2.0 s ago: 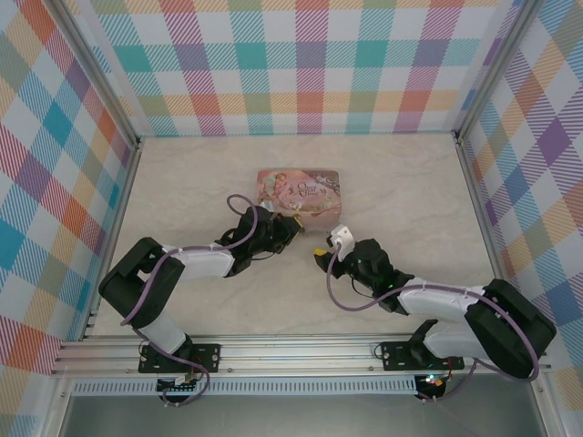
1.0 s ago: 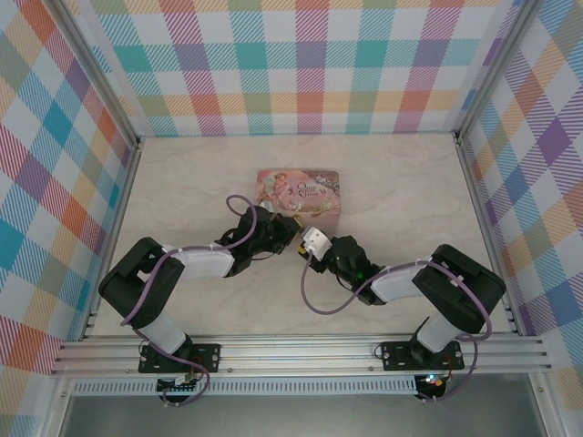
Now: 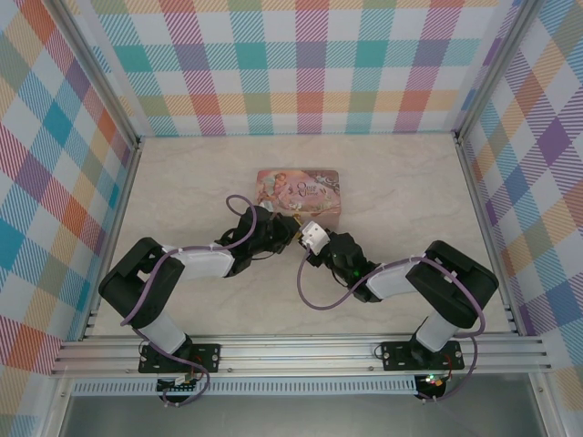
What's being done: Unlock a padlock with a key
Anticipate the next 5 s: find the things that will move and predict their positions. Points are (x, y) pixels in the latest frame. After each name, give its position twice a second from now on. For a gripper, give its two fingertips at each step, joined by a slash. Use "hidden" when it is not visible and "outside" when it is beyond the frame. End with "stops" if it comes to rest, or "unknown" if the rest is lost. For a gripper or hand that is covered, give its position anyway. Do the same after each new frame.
robot's left gripper: (300, 223)/(301, 222) (300, 223)/(300, 222) (299, 221)/(300, 220) (298, 220)/(299, 219) (299, 221)/(300, 220) (300, 222)/(300, 221) (300, 221)/(301, 220) (298, 223)/(299, 222) (292, 227)/(298, 219) (261, 226)/(273, 214) (228, 195)/(253, 183)
robot's right gripper: (302, 231)/(305, 228) (304, 230)/(304, 229) (302, 226)/(302, 226) (301, 225)/(301, 225) (306, 230)/(315, 226) (299, 235)/(309, 227) (304, 228)/(306, 227) (303, 230)/(304, 230) (305, 238)/(306, 237) stops

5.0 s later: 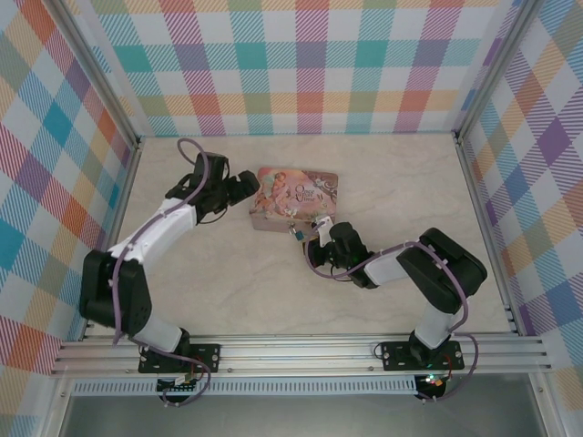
pink illustrated tin box: (295, 199) (295, 199) (295, 199) (294, 201) (289, 206) stops
small metal key: (303, 241) (295, 243) stops
robot's left gripper: (228, 194)/(253, 183) (246, 195)/(267, 186) (253, 197)/(269, 191) (252, 210)/(267, 205) (257, 228)/(271, 223) (244, 224)/(265, 216) (231, 205)/(257, 198) (232, 210)/(259, 203) (232, 210)/(259, 203) (232, 210)/(259, 203) (232, 216)/(258, 209)
robot's right gripper: (304, 241)/(304, 241) (304, 243)/(314, 239) (326, 214)/(351, 215) (316, 203)/(338, 208) (307, 191)/(328, 193) (328, 194)/(350, 194) (306, 234)/(321, 230) (296, 239)/(308, 236) (297, 239)/(305, 237) stops

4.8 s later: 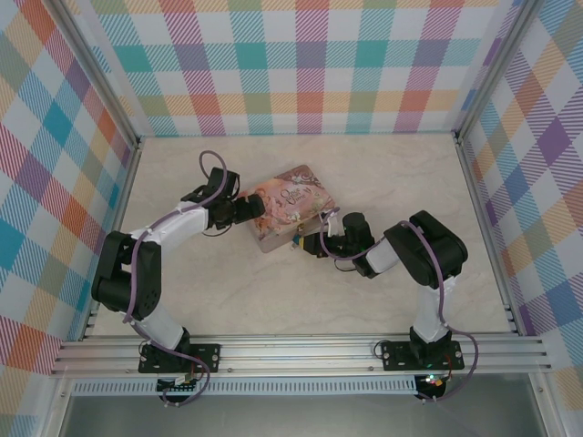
small blue padlock: (297, 239) (296, 238) (300, 235) (304, 232) (308, 228) (311, 223) (313, 219) (313, 216) (313, 213) (315, 206) (325, 200)
small metal key: (294, 246) (294, 245) (298, 242) (302, 239) (305, 236) (307, 232) (309, 228) (310, 225) (312, 222) (315, 214) (324, 209)
robot's left gripper: (232, 214)/(258, 207) (233, 216)/(259, 208) (232, 217)/(258, 209) (241, 200)/(270, 196) (266, 206)/(293, 206) (269, 214)/(295, 214) (270, 213)/(296, 212) (270, 214)/(295, 212) (270, 215)/(295, 213) (269, 216)/(294, 214) (264, 219)/(289, 216)
robot's right gripper: (299, 239)/(302, 238) (298, 236)/(301, 235) (301, 232)/(301, 232) (309, 230)/(310, 230) (312, 228)/(313, 229) (316, 224)/(317, 225) (318, 216)/(319, 216) (318, 214)/(319, 214) (318, 209)/(319, 210) (317, 200)/(318, 200) (330, 198)/(331, 199)

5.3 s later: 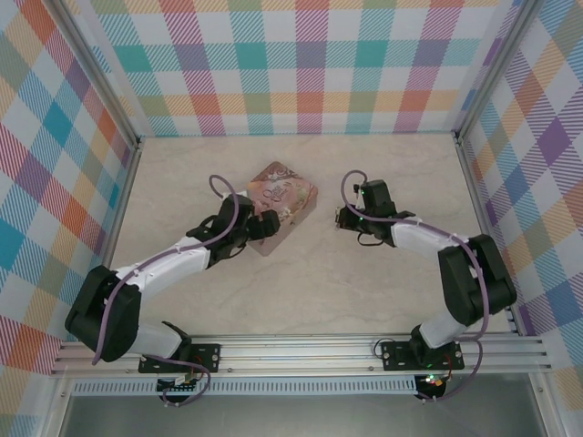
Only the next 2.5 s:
pink illustrated tin box: (272, 207) (263, 207) stops
small blue padlock: (338, 218) (326, 249) (321, 267) stops
small metal key: (337, 228) (326, 259) (323, 275) (328, 276) stops
robot's left gripper: (245, 222)/(272, 217) (227, 217)/(256, 210) (218, 204)/(248, 197) (182, 197)/(217, 189) (149, 219)/(183, 208) (163, 221)/(197, 215)
robot's right gripper: (341, 215)/(343, 215) (321, 252)/(322, 252) (323, 264)/(327, 264) (340, 231)/(360, 232) (395, 219)/(426, 226) (386, 213)/(417, 213)

